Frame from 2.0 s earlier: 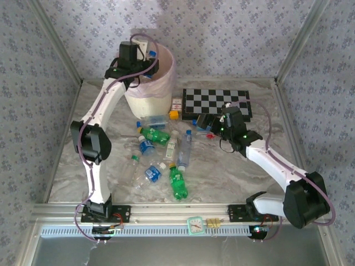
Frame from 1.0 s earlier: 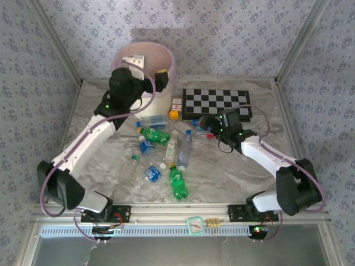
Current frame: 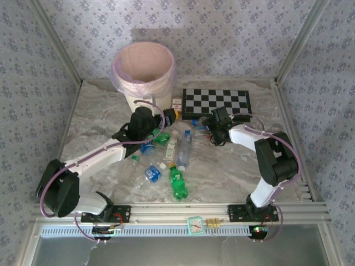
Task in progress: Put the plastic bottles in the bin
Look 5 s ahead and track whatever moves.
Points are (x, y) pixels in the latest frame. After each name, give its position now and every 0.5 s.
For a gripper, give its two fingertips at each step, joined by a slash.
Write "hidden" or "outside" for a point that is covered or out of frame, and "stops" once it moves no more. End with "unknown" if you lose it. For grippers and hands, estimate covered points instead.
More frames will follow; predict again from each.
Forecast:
clear bottle with blue cap: (202, 135) (201, 134) (205, 131) (206, 121) (197, 116) (195, 119) (194, 118) (181, 93) (166, 65) (150, 63) hidden
blue-label bottle with blue cap: (206, 125) (207, 120) (209, 119) (212, 132) (217, 147) (220, 158) (219, 154) stops
bluish bottle with white cap: (184, 152) (186, 159) stops
green bottle with yellow cap: (177, 182) (174, 185) (169, 185) stops
robot's left gripper: (154, 112)/(172, 110) (153, 112)/(171, 110) (156, 113)/(174, 111) (172, 109)/(187, 111) (190, 116)/(201, 120) (193, 119)/(203, 122) (194, 118)/(200, 120) (182, 97)/(190, 99) (148, 52)/(158, 55) (136, 58)/(146, 60) (134, 67)/(151, 69)
robot's right gripper: (206, 125)/(214, 138) (208, 127)/(213, 137) (212, 126)/(216, 133) (211, 110)/(216, 115) (200, 104)/(206, 107) (197, 106)/(202, 109) (197, 106)/(209, 112) (206, 104)/(221, 113) (203, 112)/(218, 120) (202, 114)/(218, 121) (204, 114)/(222, 121)

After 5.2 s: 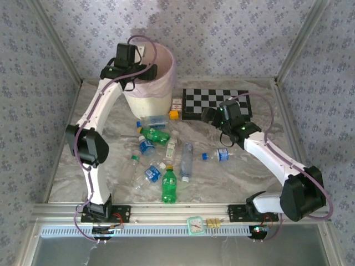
blue-label bottle with blue cap: (219, 155) (219, 155) (219, 155) (219, 155) (217, 151) (207, 136) (194, 123) (191, 121) (188, 115) (179, 87) (155, 58)
robot's left gripper: (134, 67)/(153, 69) (154, 80)/(174, 86) (166, 105)/(184, 108) (169, 110)/(186, 113) (170, 111)/(187, 113) (174, 119)/(186, 118) (185, 128)/(196, 129) (189, 130)/(195, 130) (185, 127)/(191, 127) (181, 93)/(189, 96) (145, 66)/(155, 67)
robot's right gripper: (207, 114)/(224, 122) (218, 130)/(234, 143) (222, 145)/(234, 161) (222, 143)/(231, 158) (222, 145)/(228, 155) (211, 122)/(217, 129) (191, 112)/(198, 117) (190, 113)/(197, 117) (194, 110)/(206, 117) (206, 110)/(219, 118) (201, 114)/(214, 123)

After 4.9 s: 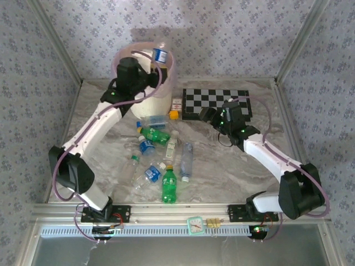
blue-label bottle with blue cap: (160, 57) (139, 60) hidden hidden hidden hidden hidden hidden hidden hidden hidden
bluish bottle with white cap: (187, 161) (187, 161) (187, 161) (187, 161) (187, 161) (187, 161) (189, 159) (194, 143) (194, 124) (193, 123) (192, 122)
robot's left gripper: (155, 67)/(165, 69) (133, 69)/(143, 69) (131, 68)/(150, 69) (134, 69)/(154, 70) (137, 79)/(158, 81) (136, 107)/(155, 105) (139, 107)/(157, 105) (160, 113)/(174, 113) (181, 117)/(192, 121) (187, 123)/(197, 126) (192, 125)/(198, 127)
robot's right gripper: (203, 113)/(216, 121) (197, 115)/(212, 123) (195, 116)/(210, 124) (193, 117)/(209, 125) (181, 140)/(198, 143) (180, 149)/(195, 151) (185, 150)/(194, 152) (193, 120)/(201, 124) (193, 105)/(199, 109) stops

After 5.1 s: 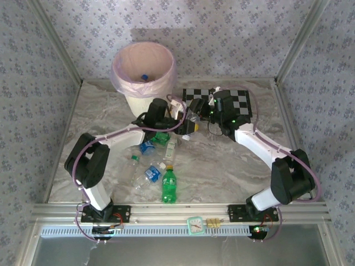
bluish bottle with white cap: (191, 122) (190, 113) (186, 103) (159, 63) (144, 49) (144, 58) hidden hidden hidden hidden hidden
clear bottle with white label: (171, 147) (171, 147) (171, 147) (171, 147) (171, 147) (171, 147) (171, 147) (171, 148) (171, 148) (175, 147) (183, 140)
robot's left gripper: (192, 126)/(197, 127) (189, 123)/(194, 124) (187, 107)/(193, 109) (158, 65)/(167, 66) (140, 55)/(150, 57) (138, 66)/(151, 69) (133, 67)/(154, 71) (137, 99)/(156, 99) (137, 115)/(155, 112) (138, 116)/(156, 112) (142, 116)/(159, 112)
robot's right gripper: (191, 104)/(198, 108) (200, 97)/(211, 105) (205, 109)/(217, 118) (196, 115)/(209, 124) (195, 115)/(209, 124) (195, 116)/(209, 125) (183, 122)/(198, 130) (167, 137)/(182, 143) (164, 144)/(179, 148) (170, 143)/(184, 147) (176, 142)/(187, 145)

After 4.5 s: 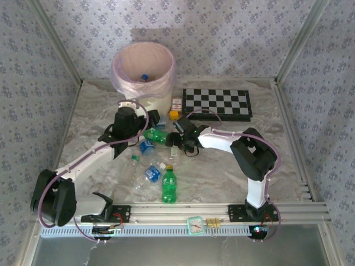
clear bottle with white label: (175, 147) (184, 140) (190, 133) (192, 125) (195, 117) (195, 116) (194, 115) (191, 114) (187, 101) (179, 64) (151, 55)
robot's left gripper: (138, 116)/(156, 112) (142, 116)/(158, 111) (165, 120)/(179, 119) (182, 122)/(194, 122) (187, 122)/(197, 123) (188, 126)/(197, 127) (189, 126)/(197, 126) (189, 124)/(195, 125) (185, 114)/(192, 115) (179, 74)/(187, 79) (142, 64)/(153, 67)
robot's right gripper: (170, 143)/(184, 147) (176, 142)/(186, 145) (188, 118)/(197, 122) (188, 111)/(195, 116) (190, 112)/(197, 116) (190, 112)/(197, 117) (188, 112)/(195, 117) (188, 109)/(199, 117) (207, 106)/(219, 115) (205, 112)/(219, 122) (202, 115)/(216, 124)

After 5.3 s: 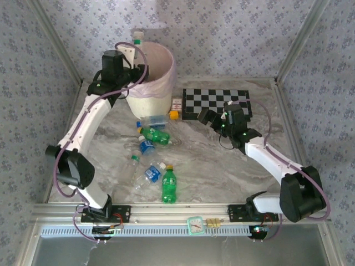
clear bottle with white label: (138, 55) (151, 66) (149, 74) (148, 81) stops
clear bottle with green neck band: (130, 168) (130, 168) (130, 168) (130, 168) (130, 168) (130, 168) (130, 168) (128, 165) (121, 142) (122, 100) (140, 63)
robot's left gripper: (134, 66)/(145, 67) (136, 71)/(150, 72) (132, 70)/(149, 71) (124, 92)/(141, 89) (124, 136)/(141, 131) (124, 163)/(143, 159) (126, 168)/(139, 166) (125, 164)/(136, 162) (113, 137)/(123, 132) (121, 72)/(133, 71) (138, 40)/(151, 43)
robot's right gripper: (201, 115)/(215, 124) (200, 115)/(214, 124) (200, 115)/(214, 124) (198, 117)/(212, 125) (195, 116)/(209, 125) (193, 114)/(207, 123) (190, 115)/(205, 123) (189, 116)/(203, 124) (183, 120)/(198, 127) (178, 127)/(194, 132) (177, 132)/(193, 135)

